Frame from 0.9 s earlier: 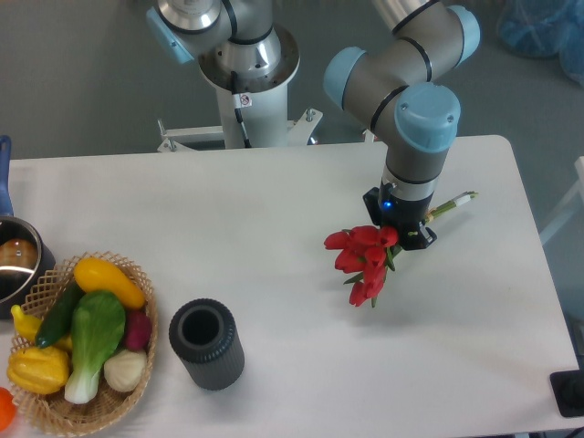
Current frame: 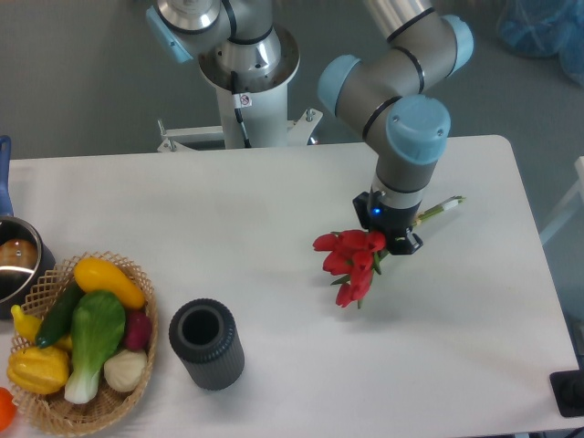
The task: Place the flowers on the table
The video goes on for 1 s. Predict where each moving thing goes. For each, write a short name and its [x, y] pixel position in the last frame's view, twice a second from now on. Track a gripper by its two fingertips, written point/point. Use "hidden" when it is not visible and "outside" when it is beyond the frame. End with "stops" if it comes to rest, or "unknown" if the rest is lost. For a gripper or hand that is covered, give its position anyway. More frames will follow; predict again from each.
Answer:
red tulip bouquet: [369, 254] [345, 264] [339, 266]
black robot gripper: [379, 241]/[390, 250] [355, 251]/[366, 260] [338, 243]/[372, 274]

